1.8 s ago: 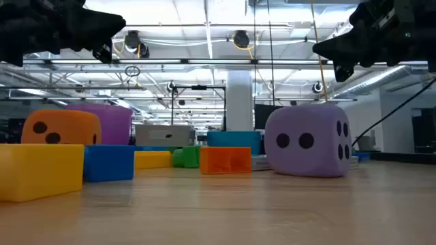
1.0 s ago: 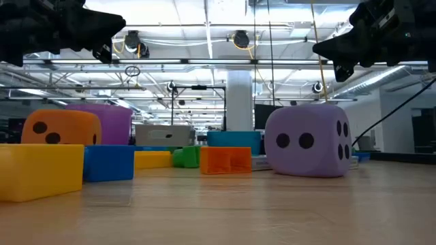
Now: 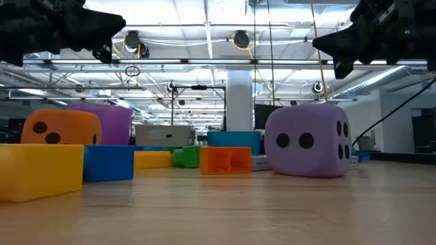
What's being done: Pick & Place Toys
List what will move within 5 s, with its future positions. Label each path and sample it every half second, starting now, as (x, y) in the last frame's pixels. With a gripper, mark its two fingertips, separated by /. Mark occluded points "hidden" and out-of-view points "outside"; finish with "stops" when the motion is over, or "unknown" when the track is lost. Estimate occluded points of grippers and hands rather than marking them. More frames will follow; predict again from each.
robot's left gripper: (126, 21)/(123, 18) (125, 21)/(123, 18) (125, 21)/(123, 18) outside outside outside (129, 1)/outside (137, 23)/(136, 21) (140, 35)/(137, 27) stops
robot's right gripper: (312, 42)/(312, 42) (312, 34)/(312, 34) (314, 5)/(314, 5) outside (275, 62)/(275, 62) (289, 88)/(289, 88) (325, 119)/(321, 119) (341, 140)/(334, 139) (349, 153)/(339, 149) (336, 159)/(327, 154) (332, 158)/(324, 156)

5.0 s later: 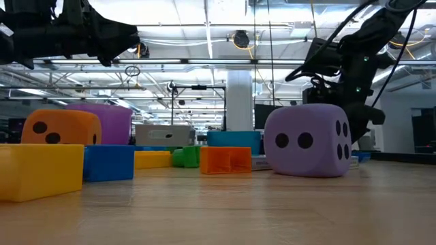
green toy block: hidden hidden hidden (267, 65) (258, 57) (254, 49) (253, 44) (252, 39) (252, 37) (242, 26) (200, 25)
robot's left gripper: (141, 37)/(137, 28) (141, 38)/(138, 28) (141, 38)/(138, 28) (144, 36)/(141, 27) (191, 26)/(187, 18) (239, 27)/(236, 18) (262, 29)/(260, 20) (262, 37)/(261, 29) (263, 35)/(262, 30) (257, 23)/(257, 19) (210, 25)/(211, 25)
robot's right gripper: (332, 158)/(324, 156) (326, 155)/(322, 155) (320, 153)/(320, 153) (270, 88)/(270, 89) (250, 62)/(250, 63) (248, 58)/(248, 58) (248, 55)/(247, 55) (246, 45)/(246, 46) (247, 46)/(246, 48) (252, 38)/(250, 43) (271, 29)/(268, 35)

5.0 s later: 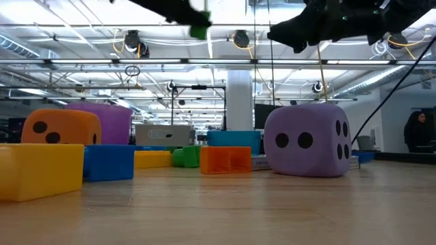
green toy block: (200, 25) (170, 74) (168, 116) (168, 124) (168, 132) (168, 139) hidden hidden hidden hidden hidden
robot's left gripper: (210, 25)/(211, 25) (180, 74)/(181, 76) (177, 120)/(176, 122) (180, 133)/(179, 134) (180, 141)/(178, 143) (179, 124)/(178, 127) (185, 67)/(184, 60) (208, 58)/(199, 44) outside (237, 12)/(224, 1) (228, 43)/(231, 38)
robot's right gripper: (271, 29)/(268, 35) (274, 49)/(270, 59) (271, 67)/(270, 75) (277, 67)/(274, 75) (277, 73)/(275, 80) (277, 74)/(275, 81) (277, 74)/(274, 80) (274, 64)/(271, 70) (271, 49)/(268, 53) stops

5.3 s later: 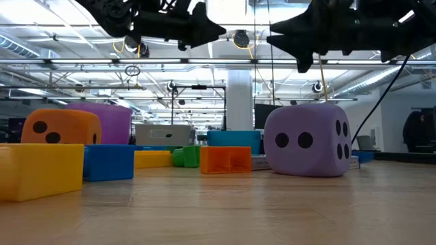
robot's left gripper: (219, 35)/(225, 29) (222, 42)/(227, 32) outside outside (171, 14)/outside (189, 20)/(183, 1) (195, 42)/(194, 32) (196, 50)/(195, 41) stops
robot's right gripper: (269, 29)/(267, 39) (269, 26)/(267, 38) (269, 26)/(267, 38) (269, 22)/(267, 34) outside/(257, 9) (279, 61)/(278, 68) (327, 111)/(330, 112) (333, 133)/(339, 136) (341, 152)/(348, 158) (348, 161)/(354, 164) (349, 162)/(354, 164)

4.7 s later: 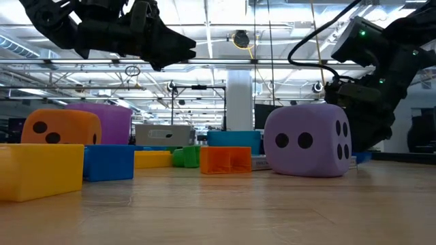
blue toy block: (356, 157) (356, 157) hidden (281, 22) (279, 18) (279, 15) (279, 13) (278, 11) (275, 8) (270, 7) (270, 7)
robot's left gripper: (196, 52)/(195, 43) (196, 51)/(196, 42) (197, 46)/(196, 37) (215, 20)/(210, 3) (258, 26)/(256, 9) (277, 24)/(276, 8) (277, 18)/(276, 2) (277, 17)/(276, 1) (278, 15)/outside (278, 20)/(277, 4) (278, 19)/(277, 5)
robot's right gripper: (349, 162)/(353, 164) (346, 158)/(350, 160) (313, 112)/(317, 119) (280, 32)/(280, 42) (276, 8)/(273, 19) (277, 3)/(274, 14) (277, 2)/(274, 13) (278, 0)/(275, 11) outside/(268, 9) stops

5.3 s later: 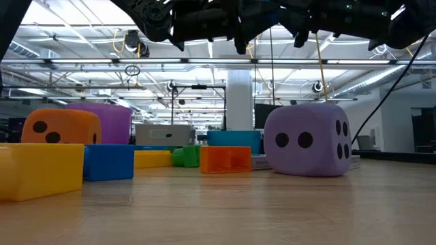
blue toy block: (270, 7) (269, 7) (245, 29) (209, 62) (191, 76) (189, 79) (183, 103) (176, 119) (170, 130) (164, 139) hidden
robot's left gripper: (278, 16)/(277, 7) (278, 16)/(277, 7) (250, 29)/(251, 22) (210, 71)/(213, 68) (189, 86)/(194, 84) (188, 86)/(193, 85) (182, 110)/(186, 110) (169, 135)/(172, 136) (165, 138)/(165, 139) (166, 137)/(166, 139) (200, 95)/(202, 93)
robot's right gripper: (269, 0)/(267, 11) outside/(270, 8) outside (306, 77)/(300, 88) (306, 107)/(308, 110) (303, 106)/(304, 106) (297, 98)/(297, 100) stops

